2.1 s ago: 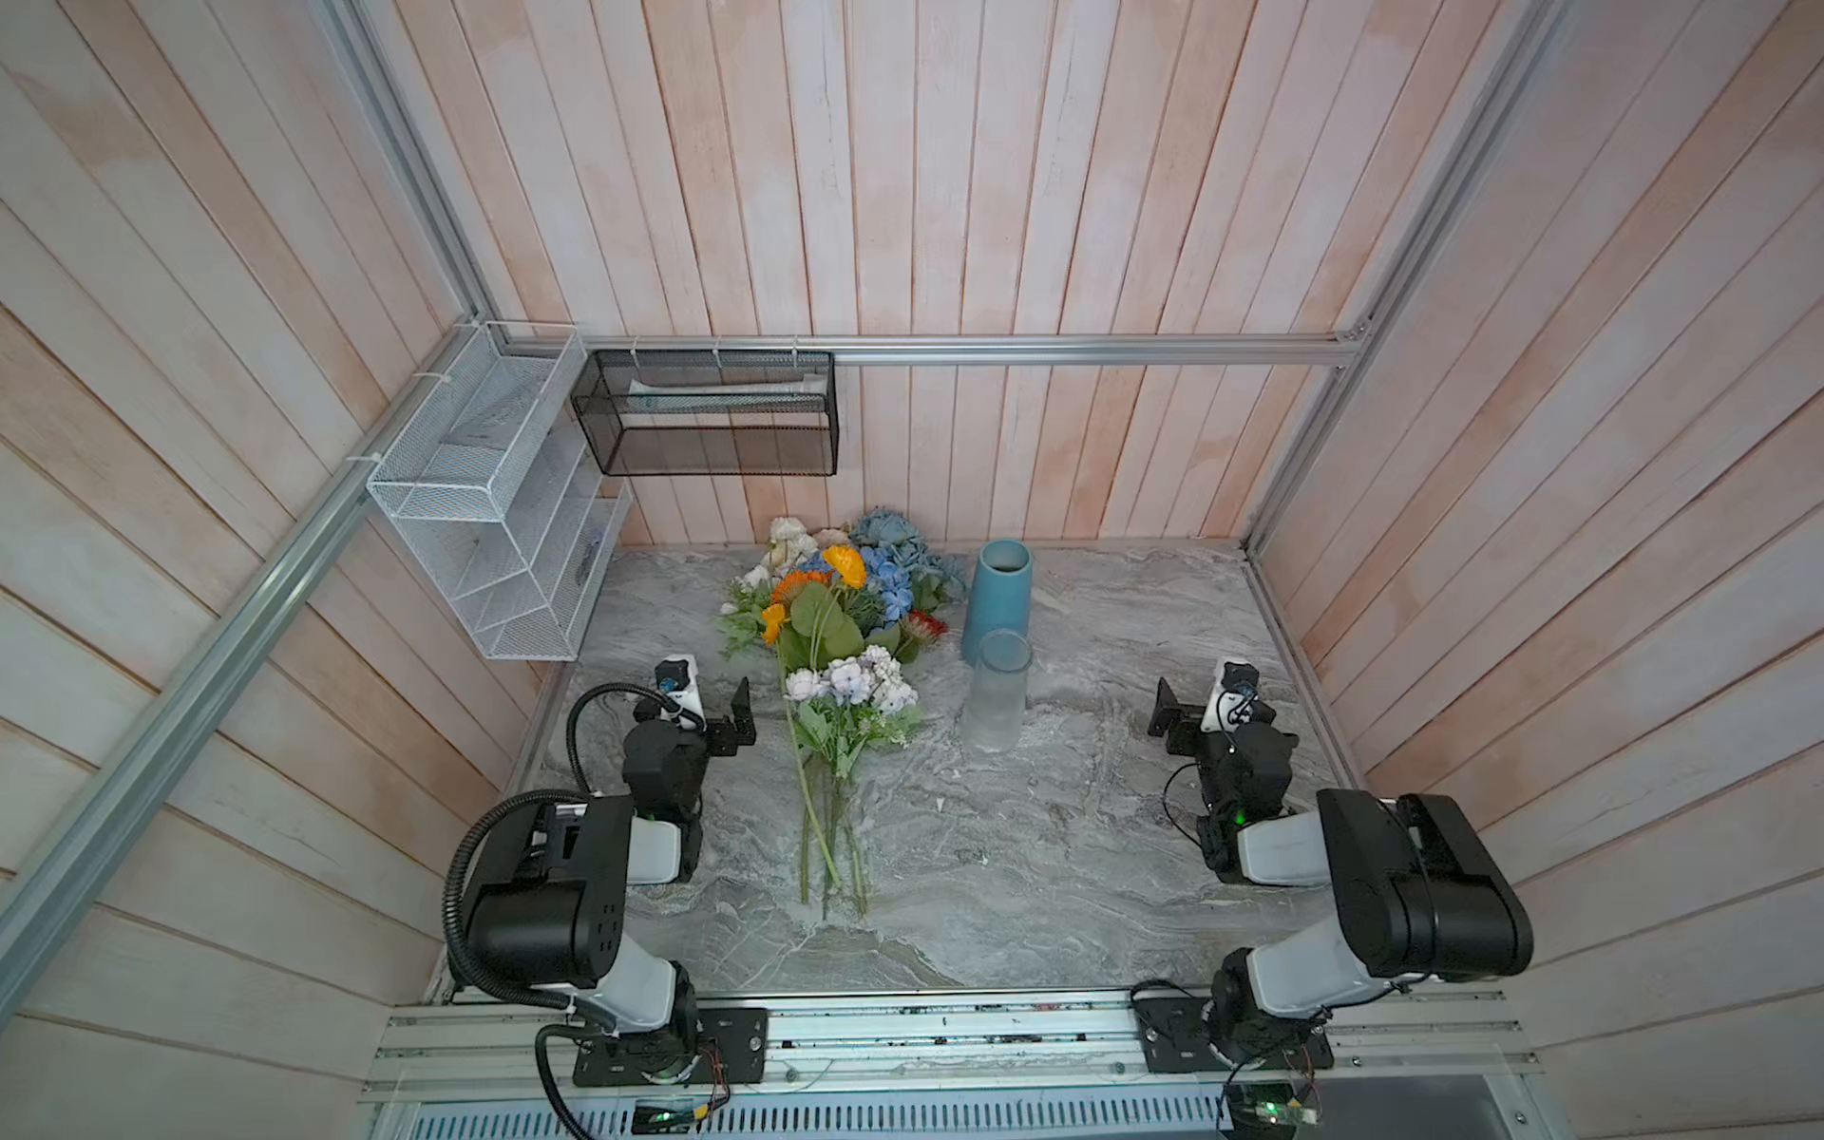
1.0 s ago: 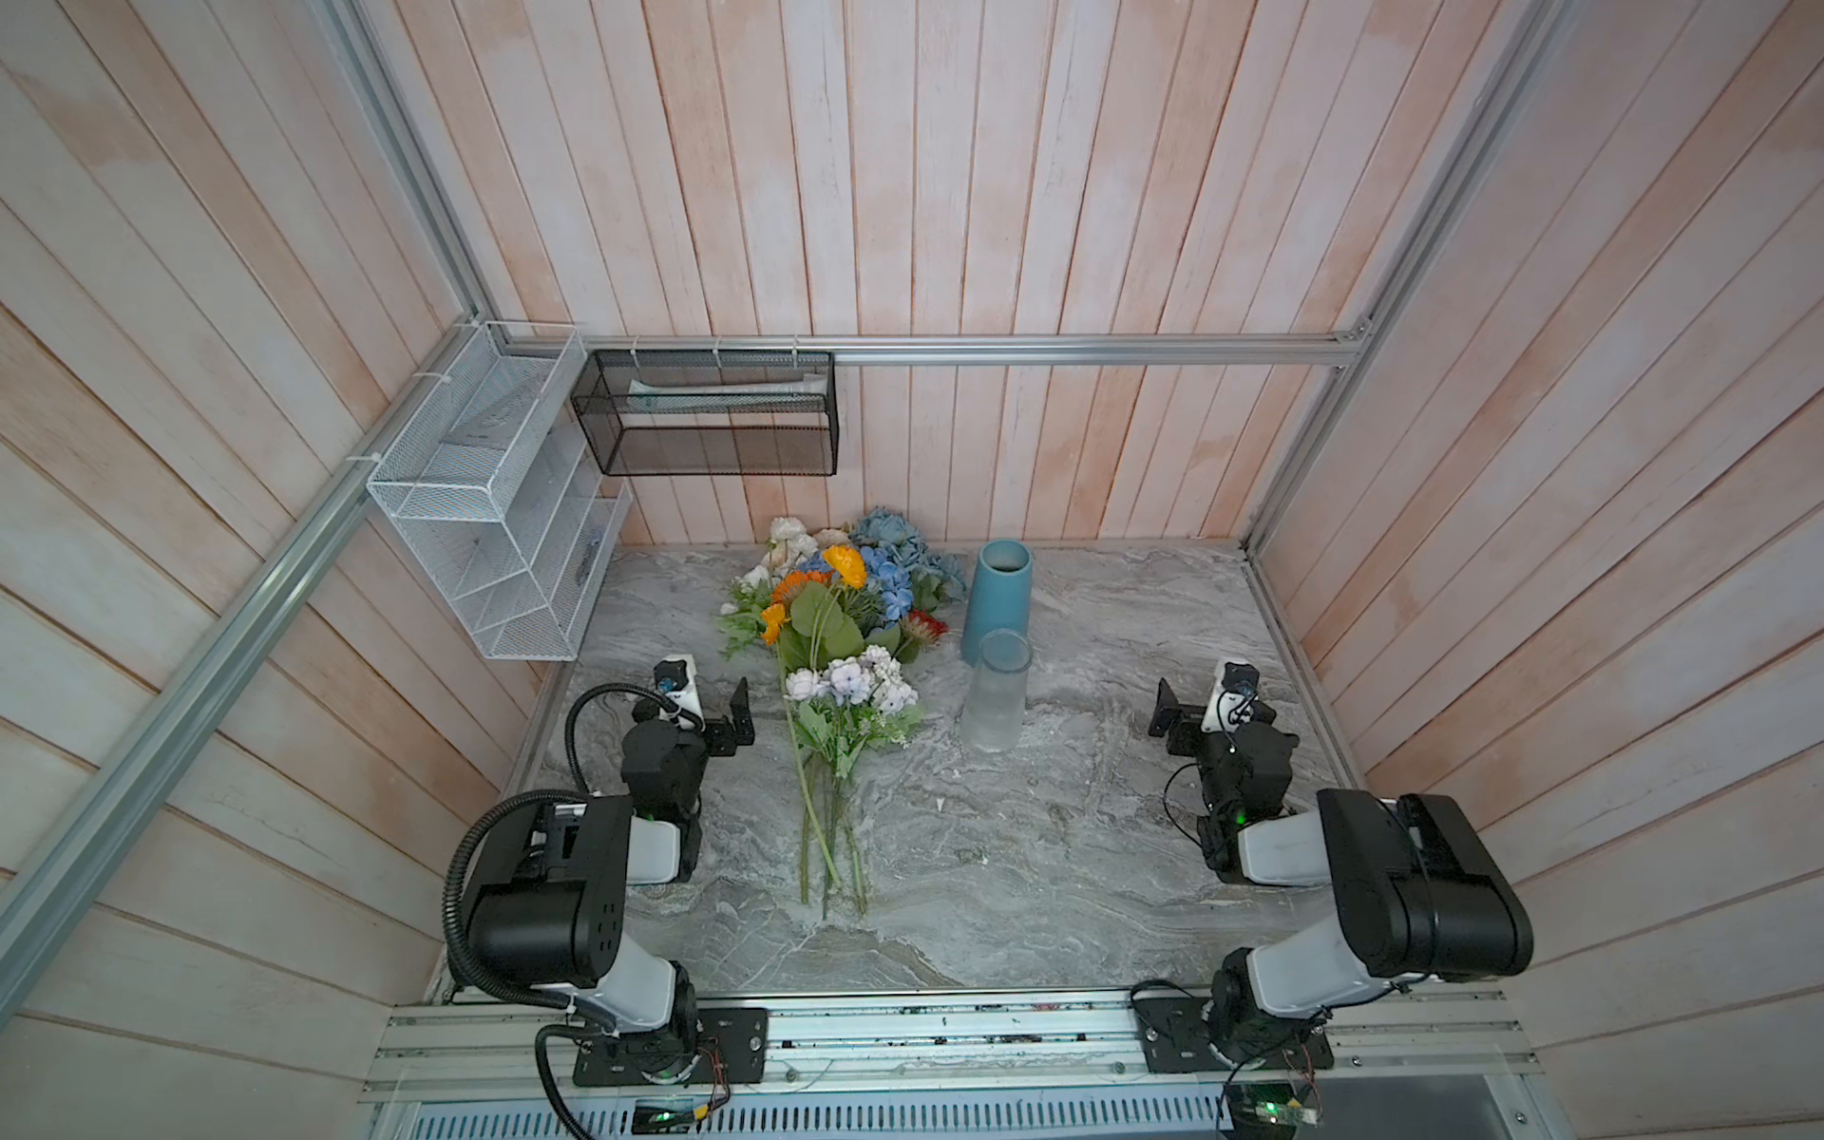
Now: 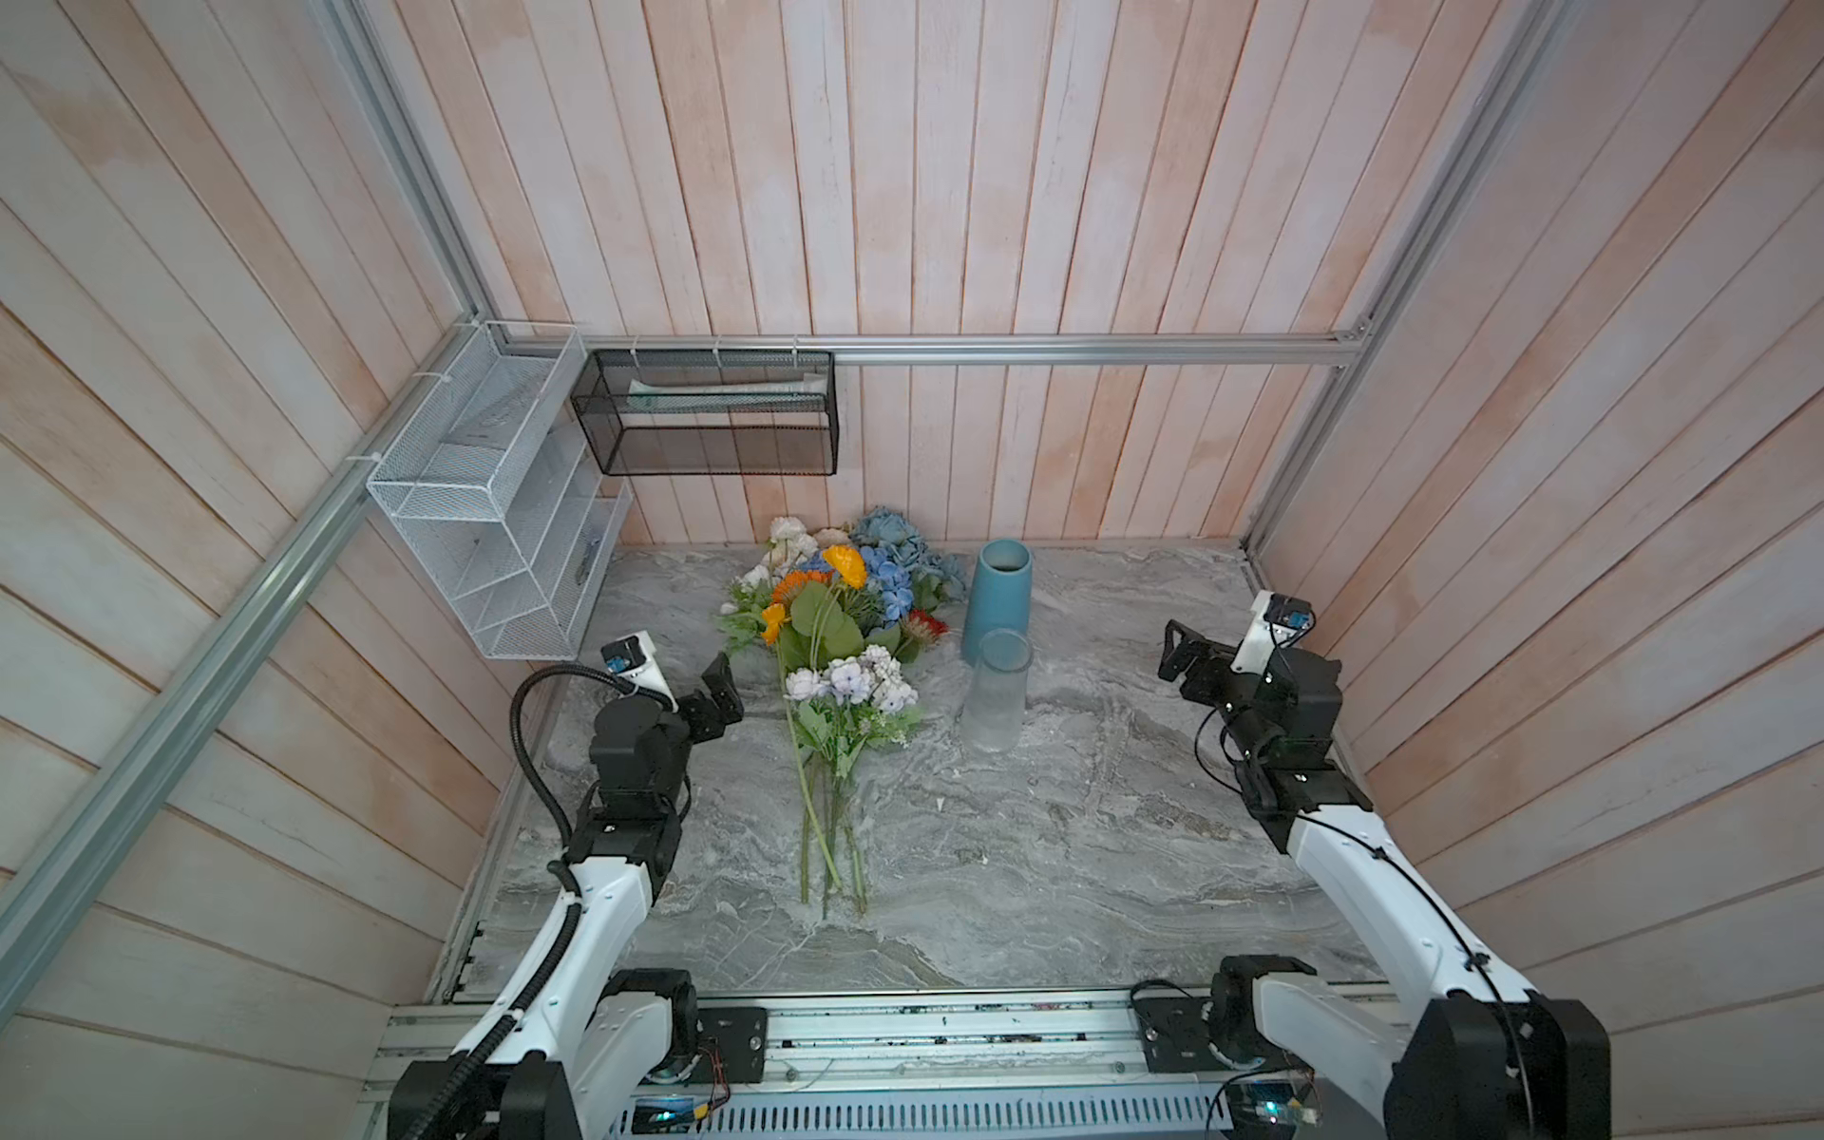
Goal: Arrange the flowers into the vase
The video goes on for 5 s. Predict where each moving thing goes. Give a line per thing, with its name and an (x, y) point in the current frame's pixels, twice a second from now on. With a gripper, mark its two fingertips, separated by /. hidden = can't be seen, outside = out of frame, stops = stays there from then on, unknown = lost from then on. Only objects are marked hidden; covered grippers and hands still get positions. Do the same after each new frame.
white flower stem: (787, 661) (787, 661) (787, 661) (784, 661) (730, 607) (765, 532) (994, 475) (1060, 454) (1077, 442) (1247, 356) (1224, 357)
robot's left gripper: (657, 678)/(725, 659) (763, 753)/(795, 740) (789, 762)/(805, 755) (800, 754)/(802, 753) (755, 721)/(757, 720) (770, 669)/(771, 669) (926, 653)/(928, 655) (966, 666)/(968, 667) (889, 632)/(962, 678) (763, 684)/(829, 682) (758, 707)/(819, 695)
robot's right gripper: (1172, 626)/(1238, 645) (1093, 675)/(1148, 686) (1086, 677)/(1141, 688) (1088, 670)/(1144, 681) (1091, 654)/(1148, 664) (1061, 604)/(1108, 597) (938, 642)/(963, 604) (952, 603)/(953, 601) (963, 593)/(964, 591) (1087, 474)/(1089, 473) (1060, 476)/(1062, 475)

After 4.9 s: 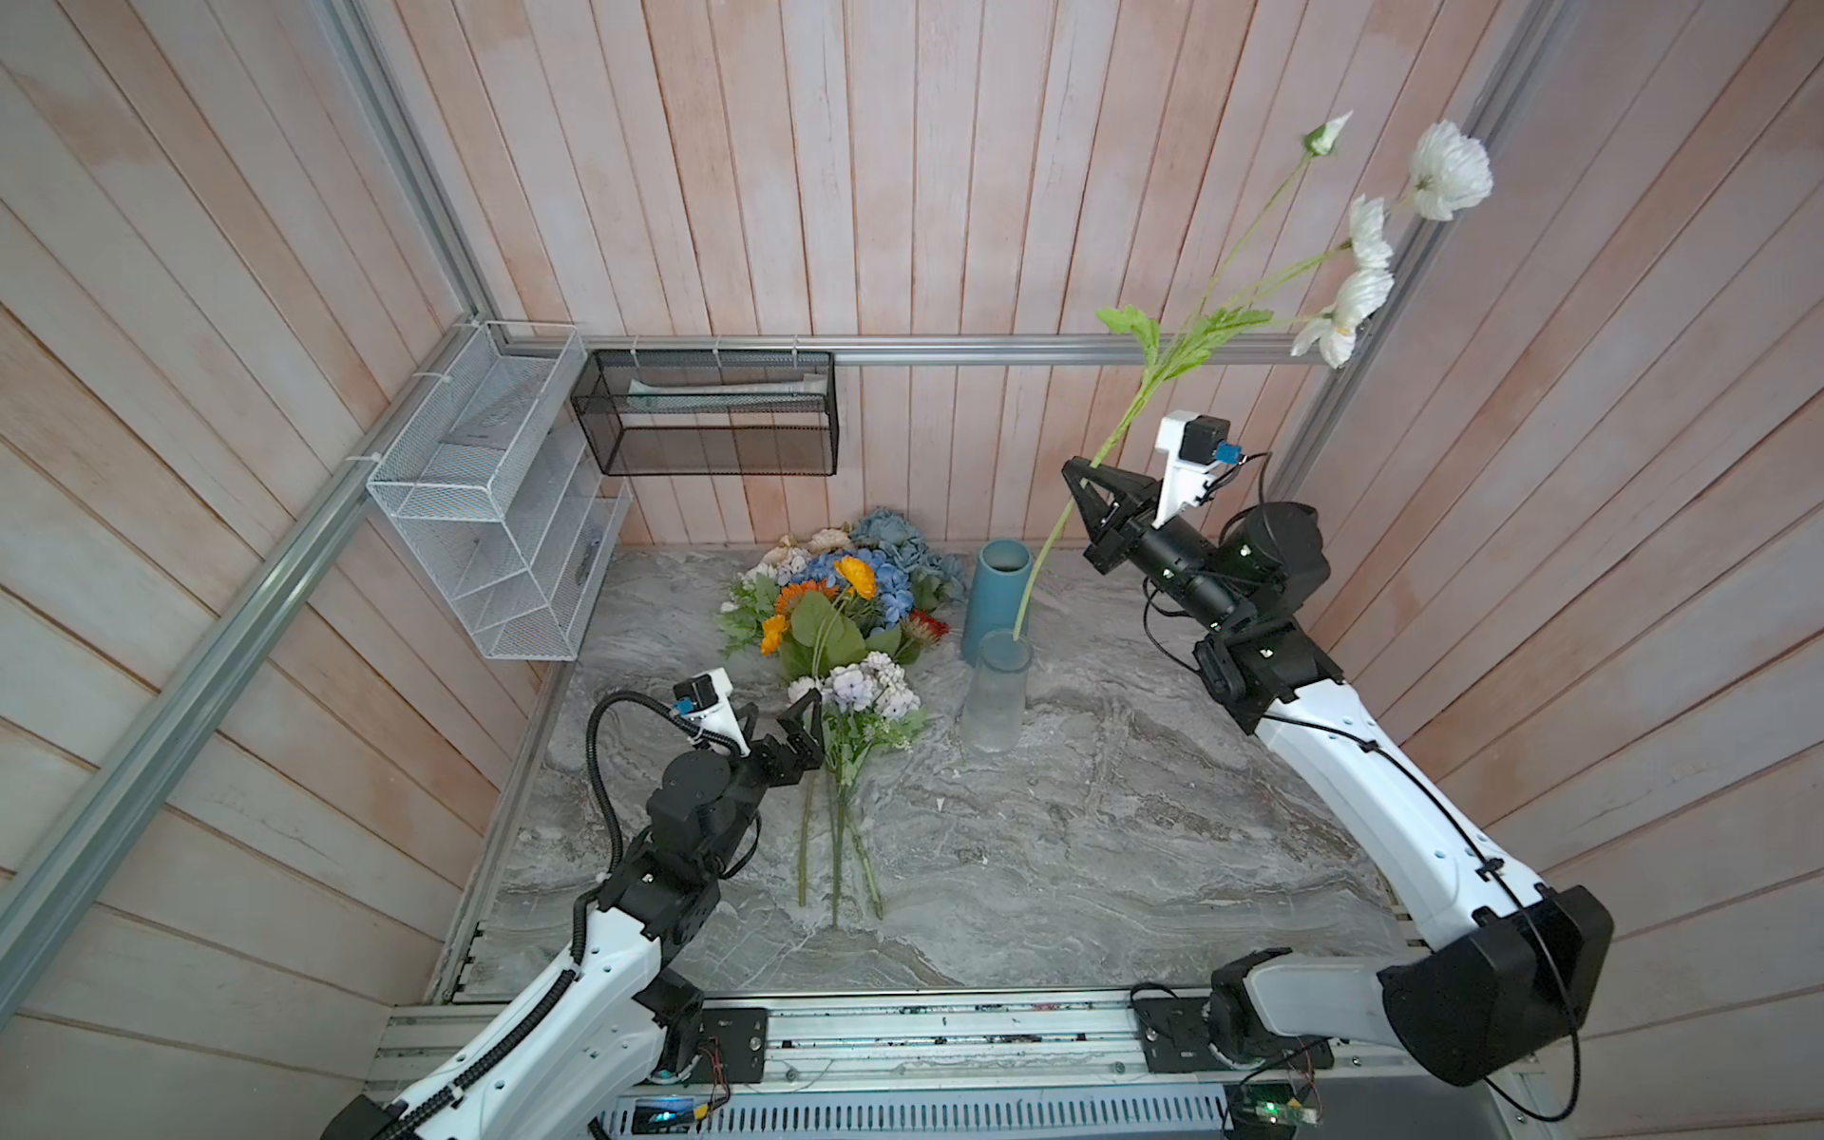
white flower stem: (1243, 331) (1155, 460) (1120, 519) stops
robot's left gripper: (756, 706)/(817, 694) (758, 708)/(818, 695) (765, 711)/(825, 698) (757, 696)/(817, 682) (720, 694)/(776, 674) (751, 743)/(792, 729) (753, 779)/(794, 761) (754, 789)/(794, 772) (758, 803)/(797, 786) (773, 816)/(813, 799) (778, 810)/(817, 795)
robot's right gripper: (1066, 466)/(1068, 465) (1036, 568)/(1038, 567) (1022, 618)/(1031, 614) (1021, 647)/(1054, 636) (1041, 677)/(1074, 661) (928, 693)/(951, 675) (844, 797)/(863, 785) (830, 808)/(856, 800) (853, 771)/(859, 770) stops

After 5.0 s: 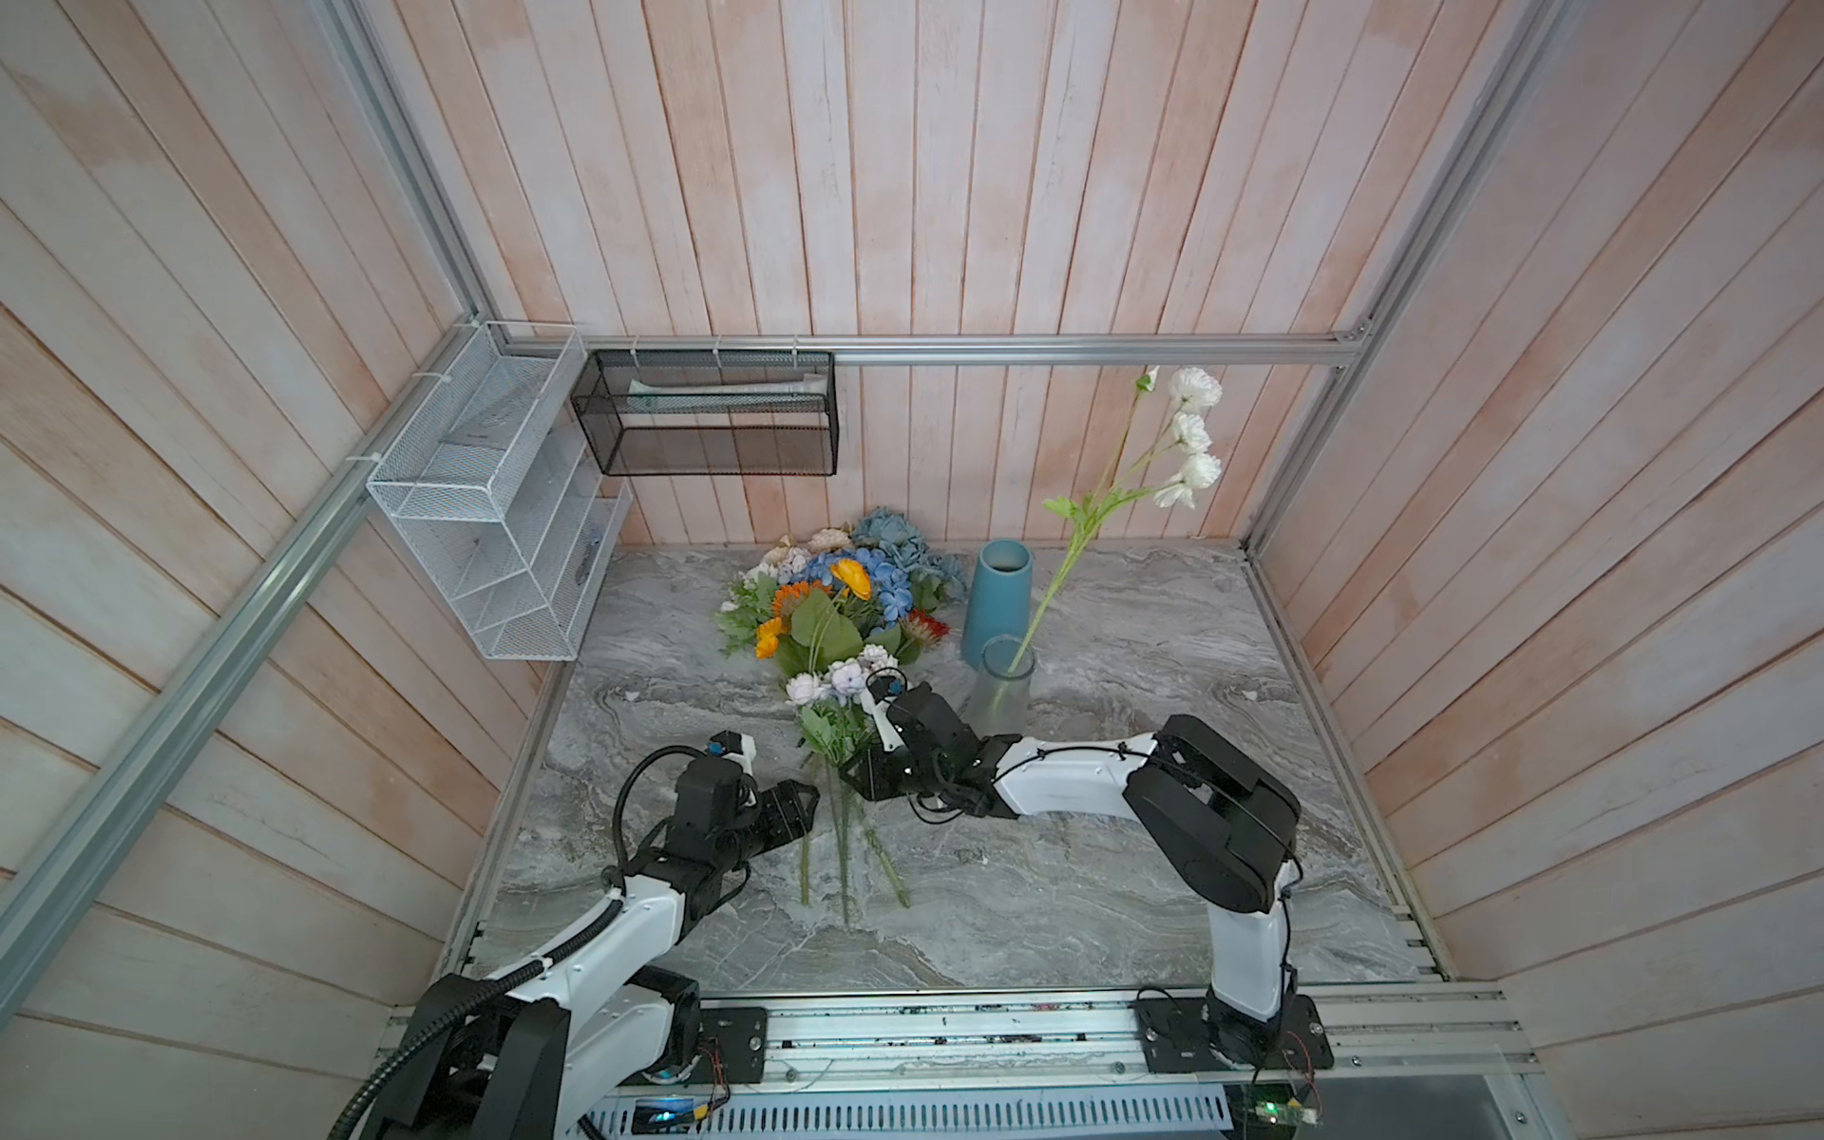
orange sunflower: (821, 707) (826, 704) (829, 704) (829, 704) (828, 704) (819, 685) (801, 621) (832, 581) (844, 564) (860, 546) (959, 468)
yellow poppy stem: (826, 698) (829, 701) (829, 701) (829, 701) (829, 701) (822, 686) (798, 684) (761, 789) stops
pale lilac flower bunch: (849, 727) (872, 698) (886, 710) stops
robot's left gripper: (778, 810)/(817, 795) (787, 797)/(824, 783) (794, 802)/(827, 788) (829, 812)/(856, 805) (841, 801)/(856, 797) (843, 782)/(845, 781) (821, 745)/(822, 745) (837, 725)/(839, 726) (845, 718)/(846, 718) (813, 705)/(873, 724) (782, 711)/(839, 709)
robot's right gripper: (839, 773)/(854, 771) (885, 733)/(887, 733) (899, 741)/(912, 741) (900, 715)/(923, 713) (891, 716)/(914, 712) (894, 704)/(918, 700) (884, 704)/(907, 698) (838, 677)/(855, 668) (825, 665)/(830, 663) (829, 665)/(831, 664) (923, 578)/(924, 578)

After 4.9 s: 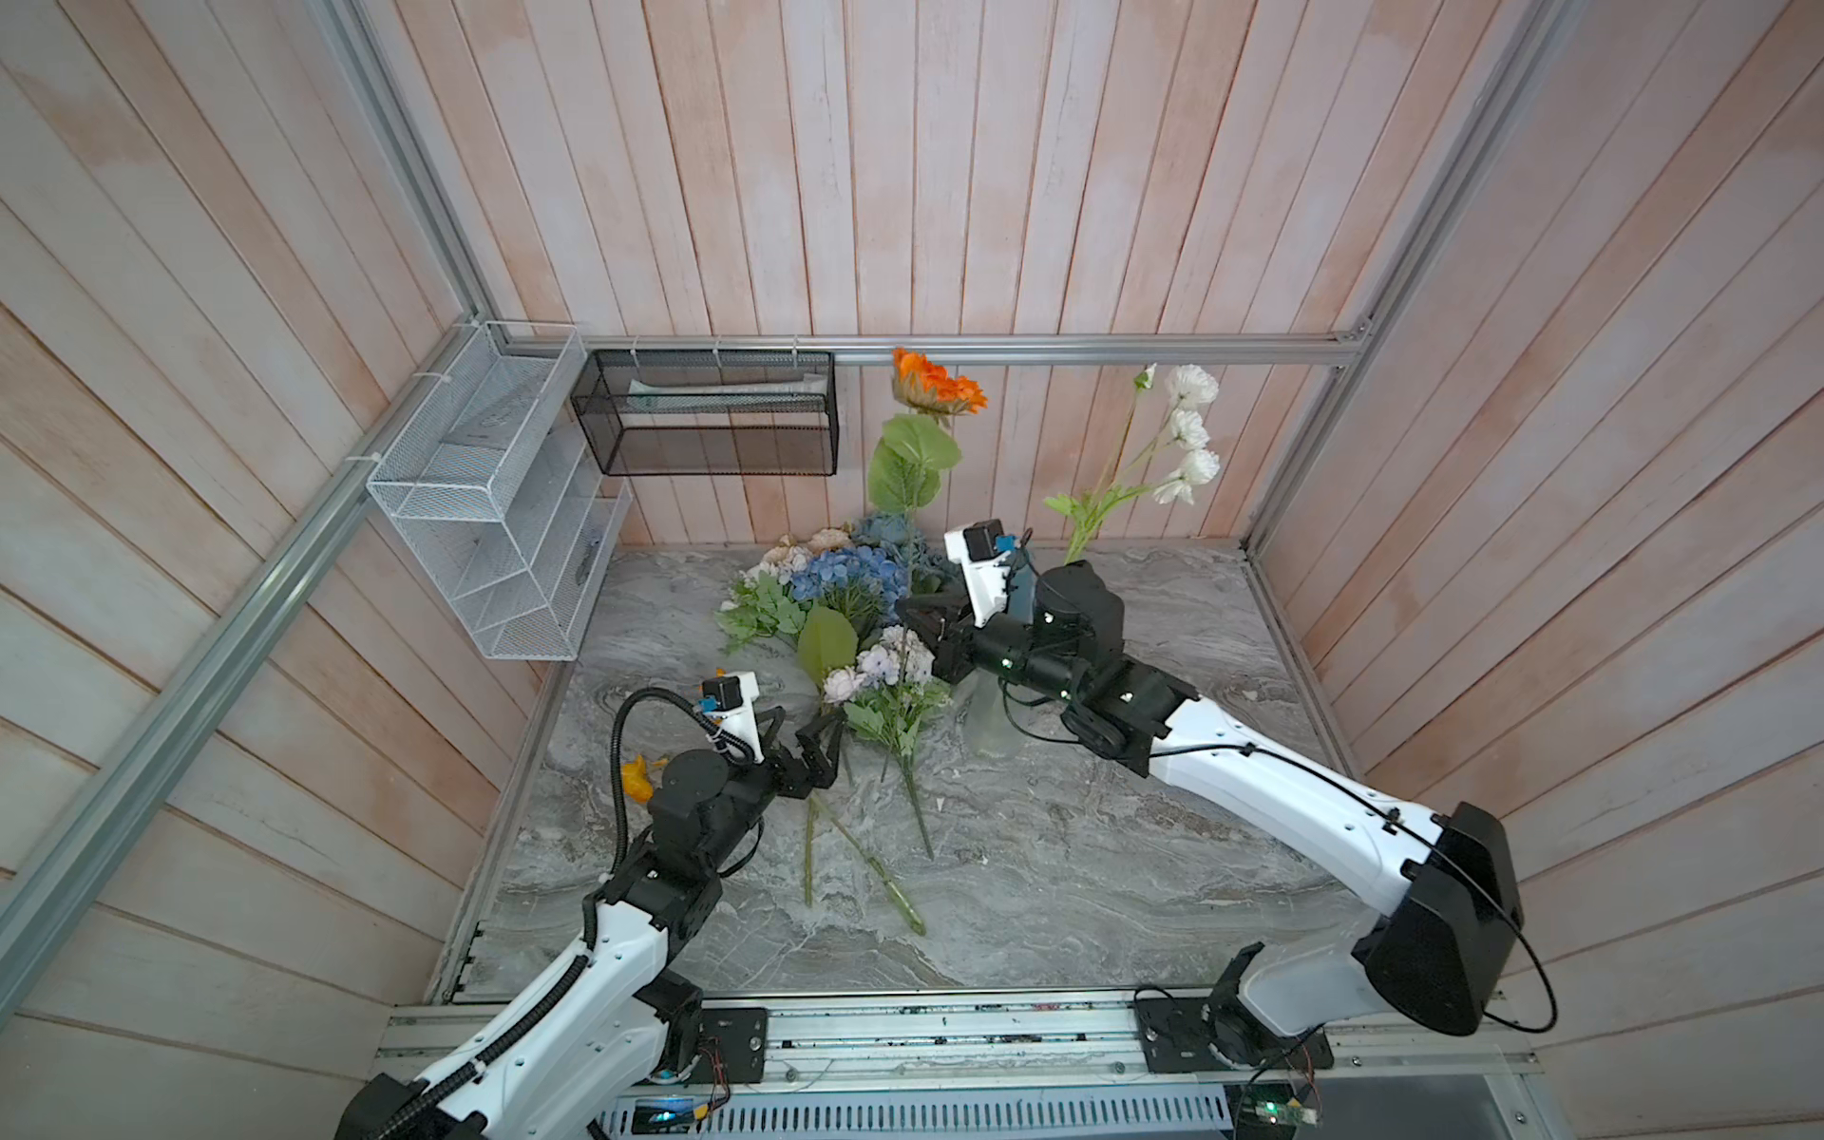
orange sunflower: (921, 496) (1067, 392) (1091, 415) (1054, 509) (1033, 549) (992, 555) stops
robot's left gripper: (784, 710)/(843, 713) (787, 723)/(841, 714) (787, 722)/(841, 713) (784, 722)/(838, 712) (783, 729)/(836, 717) (781, 730)/(833, 717) (767, 721)/(820, 703) (714, 728)/(762, 698) (715, 744)/(761, 712) stops
robot's right gripper: (894, 608)/(895, 607) (1015, 495)/(1017, 494) (1064, 494)/(1066, 493) (1032, 584)/(1034, 584) (1018, 619)/(1020, 619) (1014, 633)/(1040, 626) (1012, 639)/(1037, 628) (870, 763)/(889, 744) (825, 824)/(842, 804) (836, 836)/(843, 828) (836, 830)/(838, 828)

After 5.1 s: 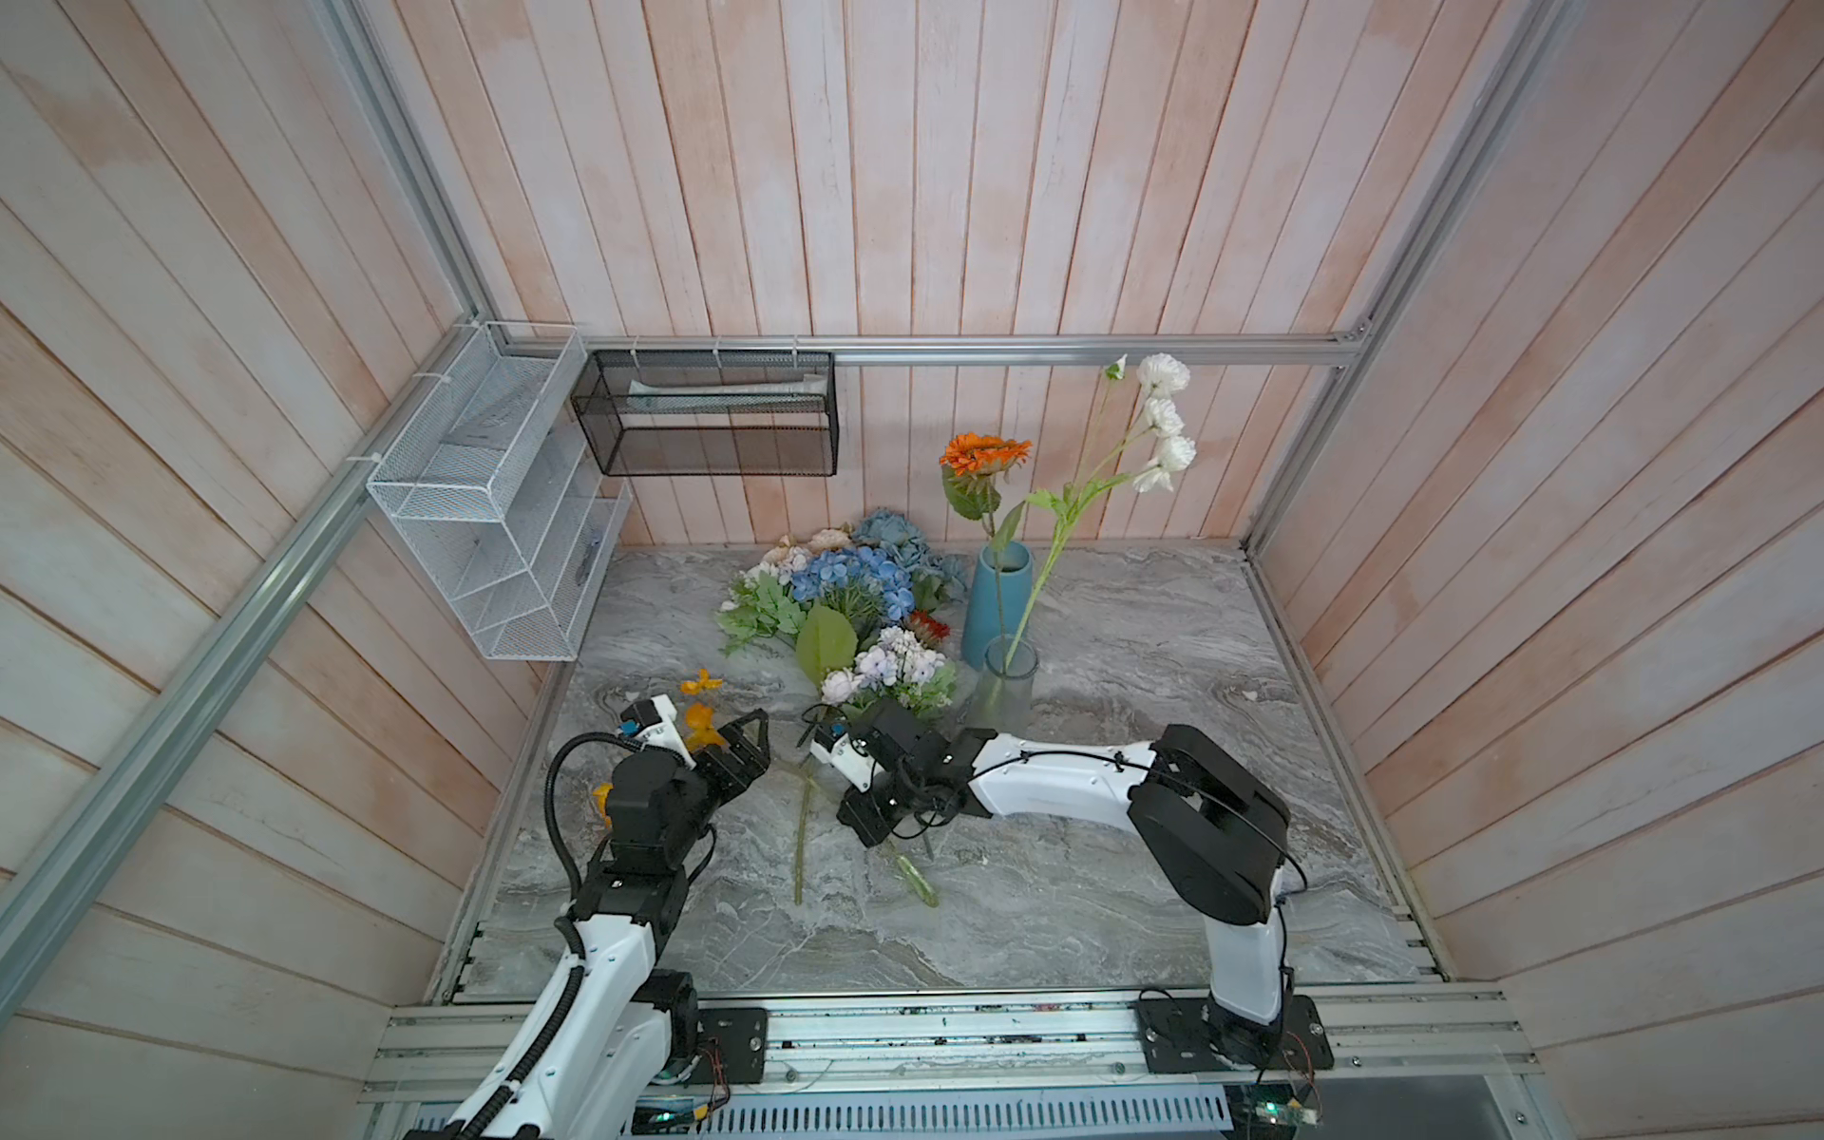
white flower stem: (1086, 502) (1086, 502) (1086, 502) (1086, 502) (1086, 502) (1088, 505) (1090, 508) (1091, 510) (1091, 510) (1094, 510) (1117, 524)
orange sunflower: (989, 556) (989, 556) (989, 556) (989, 556) (989, 556) (996, 561) (999, 564) (998, 564) (998, 564) (1008, 562) (1023, 579)
yellow poppy stem: (749, 781) (778, 653) (848, 541) (918, 429) (927, 433) (913, 499) (915, 530) (920, 543) (921, 544) (929, 542) (958, 570)
clear glass vase: (998, 695) (998, 695) (998, 695) (998, 695) (998, 695) (1001, 704) (1003, 710) (1003, 710) (1003, 710) (1006, 710) (1029, 727)
robot's left gripper: (718, 746)/(763, 715) (713, 704)/(760, 677) (740, 745)/(777, 715) (763, 739)/(798, 714) (775, 741)/(810, 718) stops
robot's right gripper: (839, 819)/(840, 818) (870, 724)/(872, 723) (934, 601)/(936, 599) (1021, 523)/(1024, 521) (995, 544)/(998, 542) (985, 610)/(987, 608) (985, 637)/(998, 629) (994, 650)/(1017, 636) (977, 619)/(999, 605) (971, 593)/(978, 588) (996, 632)/(1000, 630)

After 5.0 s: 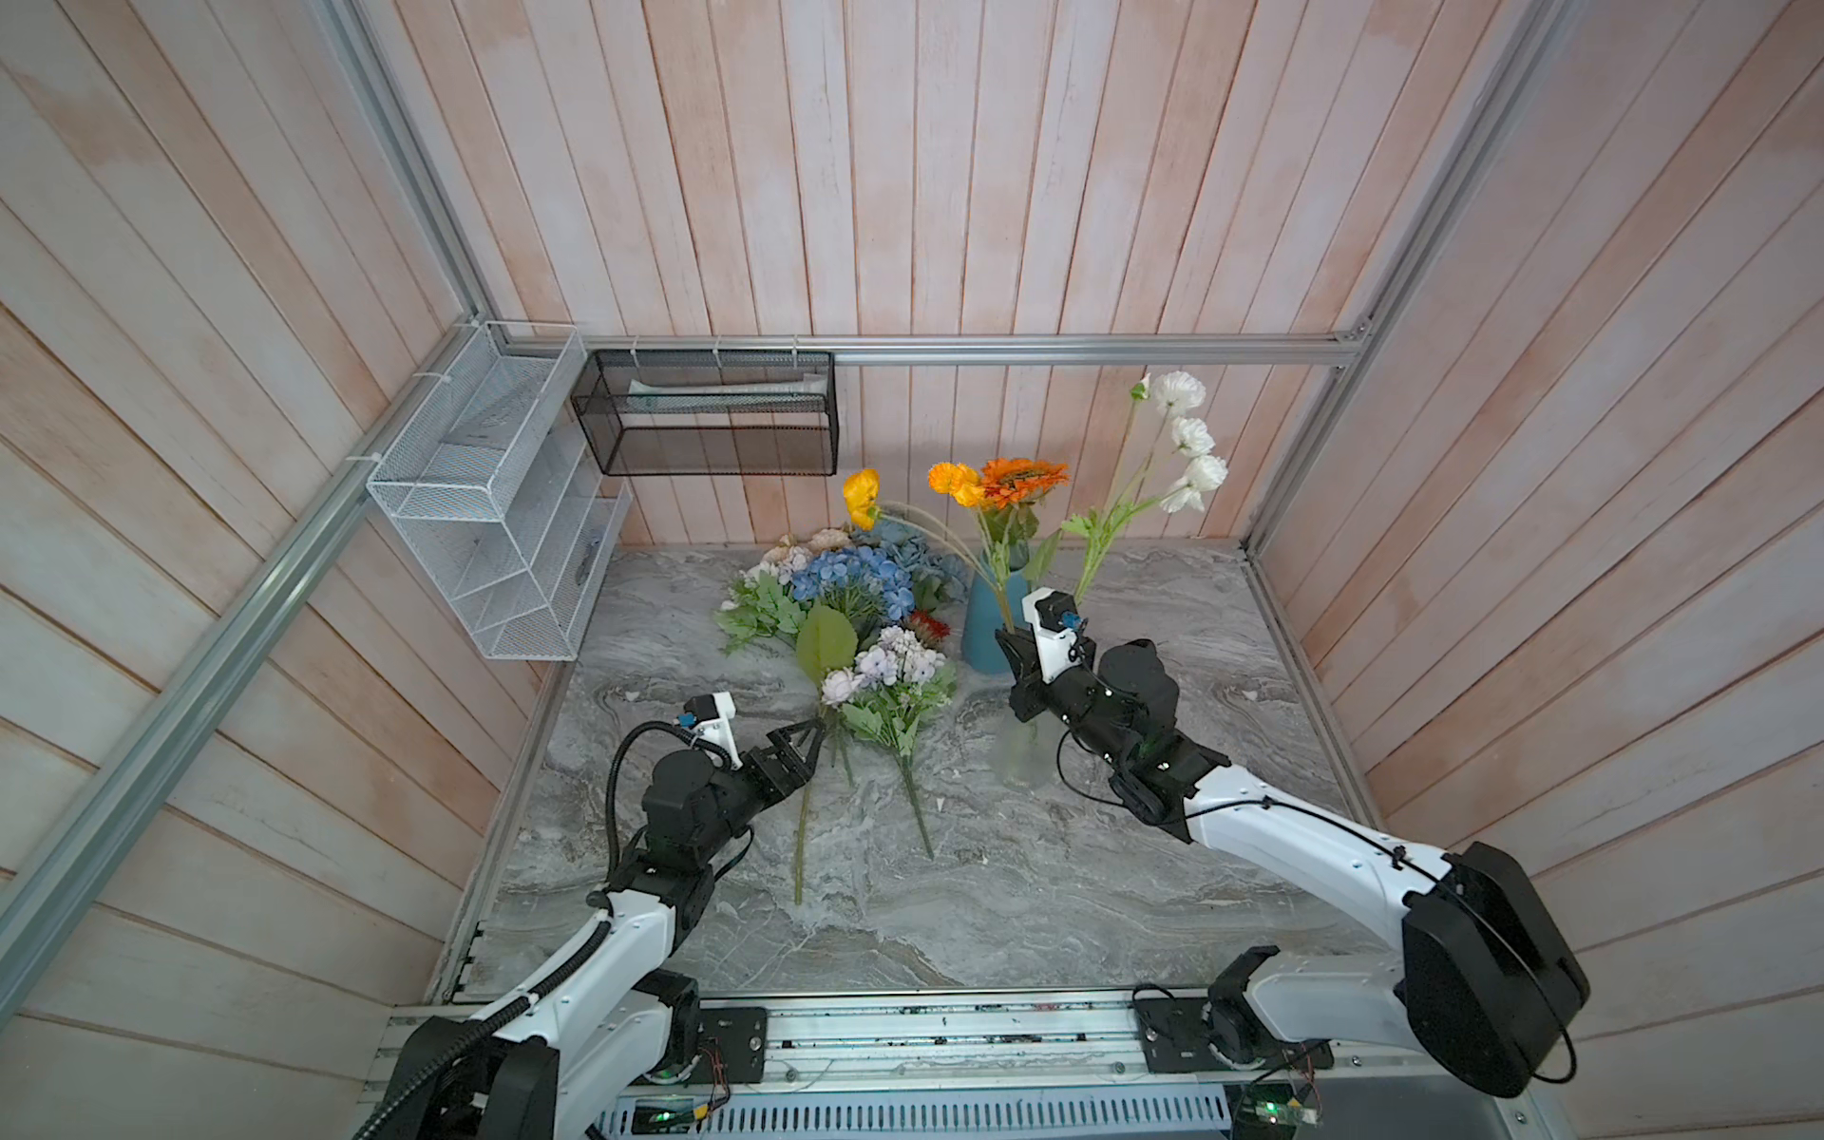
white flower stem: (1117, 524) (1158, 551) (1174, 561) stops
pale lilac flower bunch: (889, 712) (889, 712) (889, 712) (889, 712) (890, 713) (895, 715) (895, 715) (897, 715) (902, 706) (897, 656) (943, 539)
robot's left gripper: (786, 747)/(823, 724) (789, 745)/(826, 724) (786, 741)/(824, 719) (740, 737)/(780, 708) (738, 753)/(784, 728) (744, 758)/(789, 734) (748, 758)/(793, 734) (760, 758)/(804, 735) (766, 760)/(809, 737) (762, 746)/(807, 724) (787, 719)/(832, 705)
robot's right gripper: (996, 632)/(1000, 630) (1001, 658)/(1021, 649) (1000, 676)/(1028, 660) (914, 754)/(938, 735) (875, 756)/(903, 748) (891, 762)/(915, 759) (894, 760)/(925, 756) (903, 771)/(935, 766) (912, 761)/(916, 760) (901, 715)/(905, 714) (930, 610)/(933, 609)

